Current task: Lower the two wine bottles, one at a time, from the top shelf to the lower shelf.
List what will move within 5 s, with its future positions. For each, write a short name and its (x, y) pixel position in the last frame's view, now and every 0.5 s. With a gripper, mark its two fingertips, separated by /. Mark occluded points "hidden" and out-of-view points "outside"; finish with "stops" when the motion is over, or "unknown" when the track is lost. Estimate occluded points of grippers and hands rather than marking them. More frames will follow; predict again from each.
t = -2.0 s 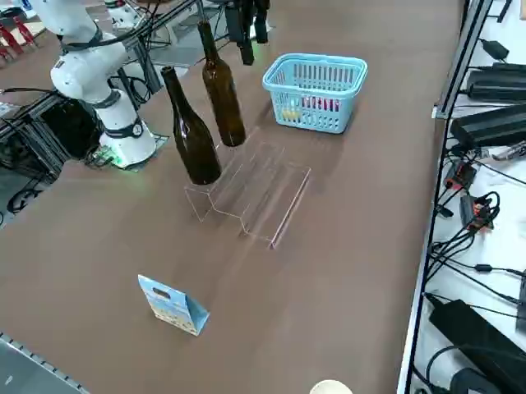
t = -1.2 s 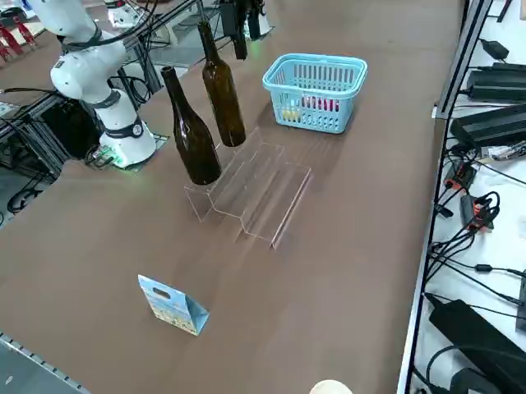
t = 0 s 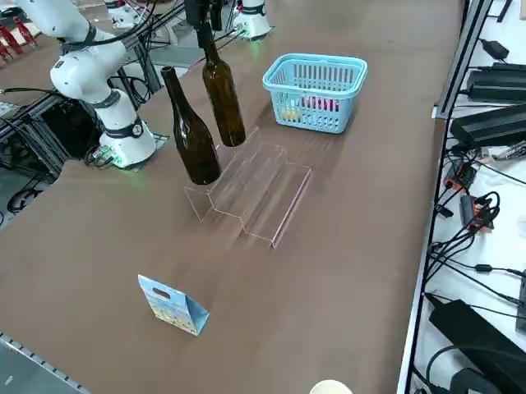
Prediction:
slim high-shouldered wine bottle: (222, 91) (222, 91) (222, 91) (222, 91) (222, 92) (245, 97) (269, 102) (277, 113) (281, 125) (285, 137) (285, 137)
gripper: (204, 47)/(218, 30) (199, 48)/(212, 34) (199, 49)/(211, 36) (200, 49)/(210, 37) (203, 47)/(209, 40) (213, 39)/(219, 32) (247, 48)/(250, 41) (276, 77)/(277, 69) (279, 95)/(279, 86) (278, 102)/(278, 93) (278, 105)/(278, 93)

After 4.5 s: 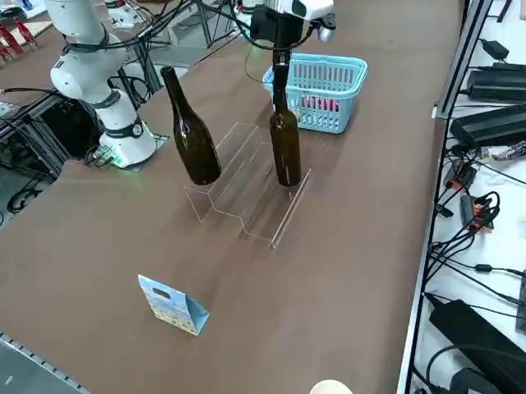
gripper: (278, 102)/(278, 93) (278, 105)/(278, 93) (282, 91)/(281, 72) (249, 57)/(253, 40) (199, 55)/(212, 36) (167, 76)/(184, 54) (159, 85)/(175, 64) (160, 89)/(175, 70) (163, 92)/(177, 74) (164, 93)/(177, 77) (167, 93)/(175, 82)

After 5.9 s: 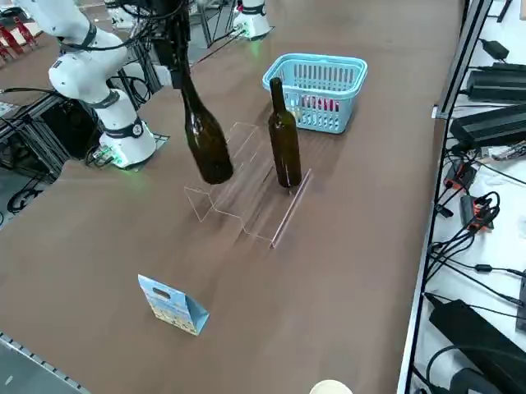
wide tapered wine bottle: (205, 135) (227, 146) (248, 157) (269, 168) (268, 174) (267, 179) stops
gripper: (179, 87)/(184, 78) (213, 93)/(214, 84) (243, 113)/(242, 104) (256, 130)/(253, 120) (258, 142)/(256, 132) (258, 149)/(256, 139) (259, 150)/(255, 131) (269, 120)/(263, 99) (257, 56)/(255, 38) (229, 20)/(240, 1) (222, 23)/(238, 4)

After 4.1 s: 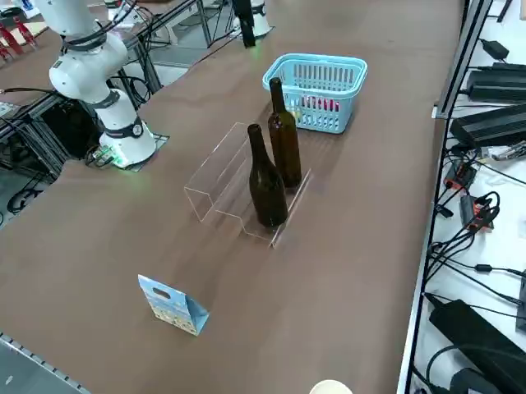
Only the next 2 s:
gripper: (249, 45)/(250, 27) (225, 17)/outside (223, 27)/(239, 8) (240, 46)/(256, 27) (249, 68)/(263, 48)

